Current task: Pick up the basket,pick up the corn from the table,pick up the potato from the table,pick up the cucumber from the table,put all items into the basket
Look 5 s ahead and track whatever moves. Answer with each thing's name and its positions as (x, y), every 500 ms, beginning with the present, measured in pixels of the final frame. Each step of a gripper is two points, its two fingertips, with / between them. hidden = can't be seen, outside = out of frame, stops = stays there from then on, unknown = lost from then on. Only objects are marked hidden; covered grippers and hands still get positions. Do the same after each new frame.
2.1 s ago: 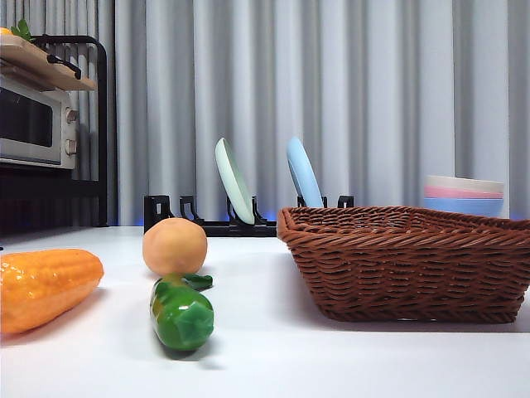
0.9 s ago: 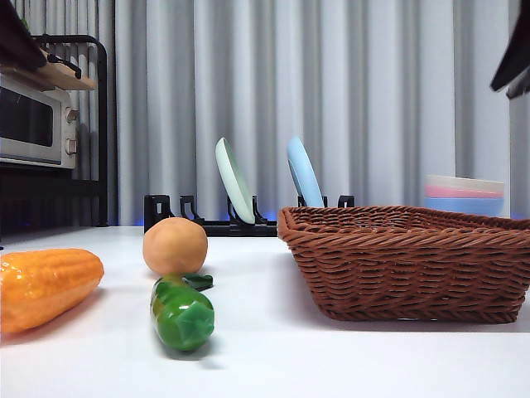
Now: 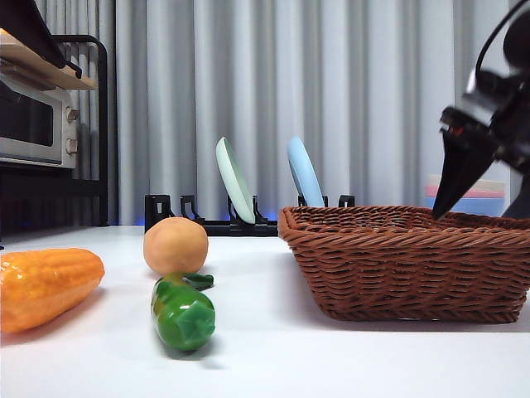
brown wicker basket: (412, 262) (416, 249) (420, 132) (423, 97) (374, 112) (302, 132) (294, 127) (307, 127) (334, 133) stops
tan potato: (175, 247) (175, 247) (175, 247) (175, 247) (214, 162) (276, 49) (311, 89) (344, 111) (367, 118) stops
left gripper: (64, 66)/(18, 100) (98, 91)/(28, 115) (186, 192)/(120, 220) (207, 237)/(144, 254) (247, 150)/(185, 174) (313, 31)/(244, 69) (347, 70)/(267, 98) outside (51, 113)/(2, 118) (103, 252)/(14, 258) (84, 300)/(25, 286)
right gripper: (435, 218)/(495, 230) (442, 215)/(455, 219) (448, 99)/(461, 104) (458, 62)/(470, 67) (414, 78)/(427, 82) (351, 98)/(363, 101) (349, 89)/(362, 94) (364, 89)/(376, 94) (382, 96)/(394, 100) stops

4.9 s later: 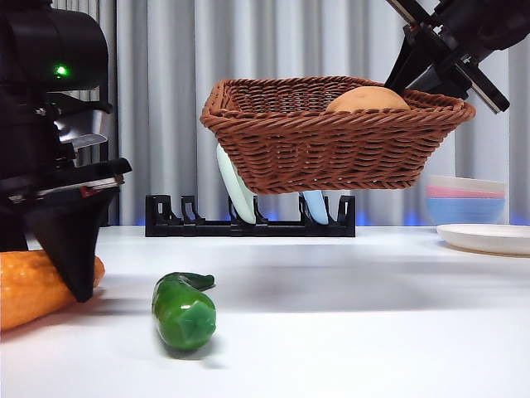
brown wicker basket: (335, 133) (318, 137) (307, 142) (311, 145) (357, 146) (368, 142) (371, 141) (331, 145) (286, 142) (290, 168) (287, 245)
tan potato: (367, 118) (355, 122) (343, 125) (344, 126) (387, 134) (398, 130) (400, 129) (366, 128) (326, 118) (328, 144) (327, 222)
orange corn cob: (30, 289) hidden (227, 102) (244, 130) (298, 144) (310, 140) (311, 138) (266, 138) (218, 128) (226, 157) (223, 230)
green cucumber: (183, 311) (183, 311) (183, 311) (183, 311) (183, 311) (183, 311) (103, 310) hidden (254, 75) (269, 147) hidden
left gripper: (84, 300)/(25, 286) outside (272, 100)/(210, 106) (216, 31)/(147, 29) outside (236, 294)/(132, 310) (137, 316)/(85, 309) outside (274, 78)/(240, 80) outside outside
right gripper: (381, 95)/(393, 99) (368, 96)/(380, 101) (355, 97)/(368, 102) (362, 99)/(374, 103) (404, 106)/(417, 109) (416, 103)/(427, 106) (417, 102)/(429, 105) (378, 99)/(391, 103) (339, 93)/(351, 98) (346, 118)/(358, 122) (331, 184)/(367, 196)

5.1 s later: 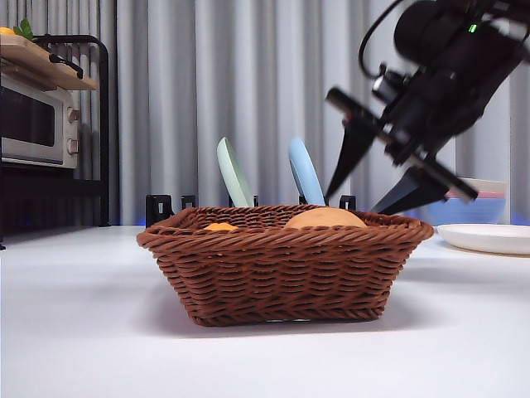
right gripper: (326, 199)/(368, 214) (373, 27)/(407, 59) outside outside outside outside outside outside outside outside outside

